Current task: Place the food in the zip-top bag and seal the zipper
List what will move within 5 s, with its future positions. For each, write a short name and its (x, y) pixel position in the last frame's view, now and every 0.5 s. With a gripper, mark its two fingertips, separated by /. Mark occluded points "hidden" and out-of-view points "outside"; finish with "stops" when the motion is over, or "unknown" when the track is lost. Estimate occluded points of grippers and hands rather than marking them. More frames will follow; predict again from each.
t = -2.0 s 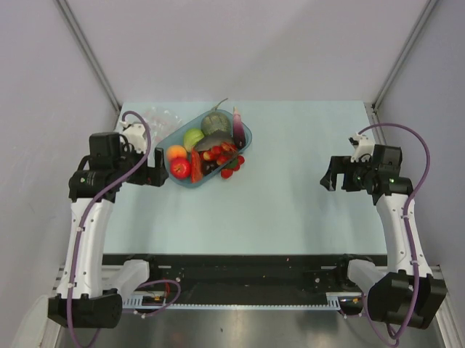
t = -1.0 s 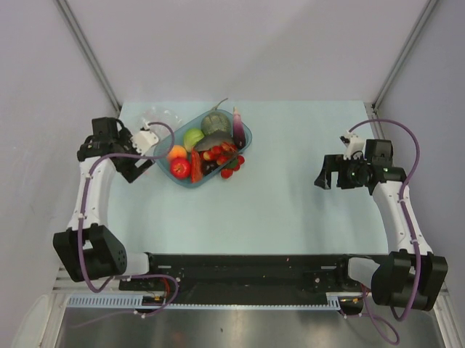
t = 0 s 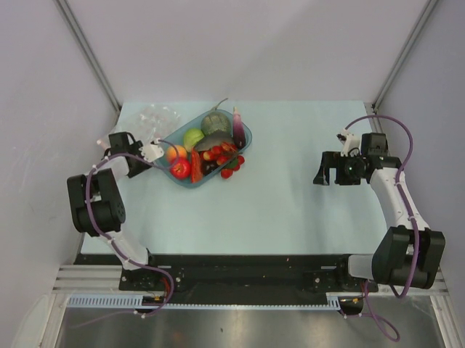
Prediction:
clear zip-top bag: (143, 133) (150, 106) (210, 72) (261, 96) (291, 149) (293, 154) (292, 154) (295, 157) (302, 163) (309, 168) (307, 167)
robot's left gripper: (128, 157)/(135, 170) (117, 126)/(117, 126) (199, 99)/(199, 99) (263, 112)/(263, 112) (292, 136)/(292, 136) (296, 144)/(296, 144) (296, 143)/(296, 143) (296, 147)/(296, 147) (280, 151)/(293, 143) (245, 129)/(265, 135) (224, 137)/(244, 143)
robot's right gripper: (314, 181)/(335, 181) (315, 177)/(336, 176) (324, 163)/(343, 163) (326, 168)/(350, 153) (305, 161)/(321, 147) (306, 153)/(318, 144) (302, 164)/(314, 151) (301, 158)/(312, 148) (313, 155)/(313, 155) (341, 150)/(341, 150) (348, 142)/(348, 142)

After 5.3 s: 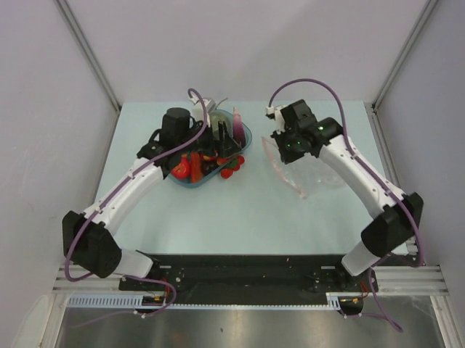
clear zip-top bag: (305, 167) (295, 163) (294, 160) (296, 159) (300, 158) (302, 157) (300, 155) (297, 153) (289, 150) stops
bunch of red lychees: (225, 159) (225, 159) (225, 159) (225, 159) (225, 159) (225, 159) (225, 159) (224, 158) (221, 143) (234, 112) (270, 101)
grey toy fish: (214, 141) hidden hidden hidden (214, 141) (214, 141) (214, 141) (214, 142) (213, 148) (213, 154) (213, 154)
robot's left gripper: (224, 145)/(241, 148) (245, 164)/(259, 166) (262, 159)/(263, 159) (245, 157)/(255, 160) (200, 133)/(217, 136) (213, 136)/(224, 148) (241, 148)/(243, 161) (237, 154)/(237, 154) (232, 135)/(232, 135) (233, 87)/(233, 87) (273, 71)/(273, 71)
robot's right gripper: (284, 159)/(284, 159) (266, 154)/(266, 154) (276, 148)/(276, 148) (299, 149)/(299, 149) (295, 146)/(295, 146) (293, 145)/(293, 145) (292, 145)/(292, 145) (287, 141)/(287, 141) (281, 136)/(281, 136) (276, 130)/(276, 130) (280, 130)/(280, 130)

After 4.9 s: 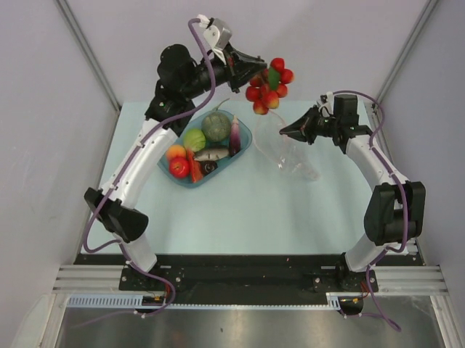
bunch of red lychees: (269, 86) (272, 136) (260, 142) (259, 145) (269, 152) (287, 159) stops
green netted melon with stem: (216, 126) (216, 126) (216, 126) hidden hidden (216, 126) (216, 126) (217, 127) (217, 127) (218, 112) (218, 95)
robot's left gripper: (264, 63)/(264, 63) (267, 113)/(267, 113) (252, 123)/(252, 123) (269, 132)/(269, 132) (251, 121)/(267, 133) (216, 84)/(236, 89) (211, 92)/(228, 99) (215, 95)/(229, 103) (225, 97)/(225, 97) (224, 80)/(224, 80) (225, 51)/(225, 51)
robot's right gripper: (280, 132)/(280, 132) (281, 129)/(281, 129) (282, 123)/(282, 123) (271, 125)/(271, 125) (271, 122)/(271, 122) (295, 118)/(295, 118) (299, 120)/(299, 120) (300, 122)/(300, 122) (301, 124)/(301, 124) (300, 126)/(300, 126) (291, 128)/(291, 128)

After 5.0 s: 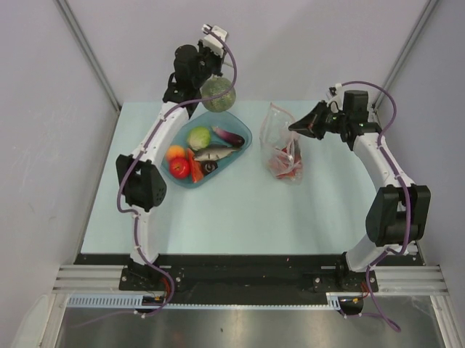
clear zip-top bag: (281, 144) (282, 146) (283, 147) (284, 147) (285, 148) (287, 148) (292, 149) (295, 149) (293, 147) (288, 146) (285, 147)
green netted melon with stem: (218, 94) (239, 112) (262, 131) (269, 133) (276, 132) (286, 125) (285, 140) (287, 137) (259, 128) (214, 139) (223, 142)
robot's left gripper: (227, 50)/(227, 50) (279, 41)/(279, 41) (289, 90)/(289, 90) (294, 63)/(294, 63) (303, 74)/(303, 74) (313, 74)/(313, 74) (318, 87)/(318, 87) (313, 102)/(313, 102) (268, 69)/(268, 69) (220, 107)/(220, 107) (217, 116)/(222, 118)
robot's right gripper: (290, 128)/(290, 128) (283, 129)/(283, 129) (290, 128)/(290, 128) (290, 129)/(290, 129) (293, 125)/(293, 125) (300, 126)/(300, 126) (307, 125)/(307, 125) (311, 125)/(311, 125) (311, 121)/(311, 121) (291, 122)/(291, 122) (284, 124)/(284, 124)

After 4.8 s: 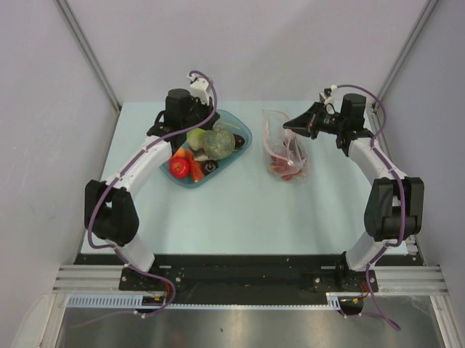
robot's left gripper: (218, 116)/(218, 116) (227, 122)/(242, 127) (260, 140)/(271, 140) (242, 139)/(242, 139) (237, 125)/(250, 130) (274, 145)/(283, 147) (251, 128)/(251, 128) (245, 127)/(256, 132) (234, 109)/(248, 120) (239, 96)/(246, 108) (240, 93)/(250, 101)
robot's right gripper: (284, 125)/(284, 125) (282, 123)/(282, 123) (281, 122)/(281, 122) (303, 123)/(303, 123) (302, 132)/(302, 132) (292, 132)/(292, 132) (309, 145)/(309, 145) (299, 152)/(299, 152) (300, 146)/(300, 146) stops

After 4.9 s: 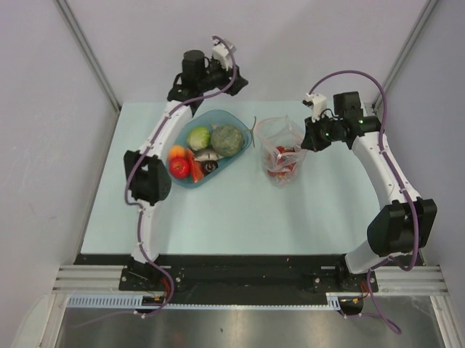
clear zip-top bag: (280, 149) (281, 149) (281, 149) (281, 149) (280, 149) (284, 152) (285, 152) (286, 150) (289, 152) stops
green netted melon with stem: (227, 141) (227, 141) (227, 141) (240, 119) (260, 87) (281, 112) (286, 126) (286, 131) (290, 145) stops
robot's left gripper: (237, 74)/(248, 82) (248, 116)/(257, 126) (257, 126)/(257, 126) (253, 96)/(253, 96) (280, 47)/(280, 47) (304, 74)/(304, 74) (309, 85)/(309, 85) (305, 96)/(305, 96) (304, 114)/(305, 114) (295, 116)/(297, 118) (282, 116)/(291, 126)
robot's right gripper: (303, 146)/(303, 146) (303, 144)/(303, 144) (303, 144)/(303, 144) (303, 145)/(303, 145) (301, 146)/(301, 146) (304, 143)/(304, 143) (304, 141)/(304, 141) (307, 138)/(307, 138) (308, 135)/(308, 135) (311, 132)/(311, 132) (309, 130)/(309, 130)

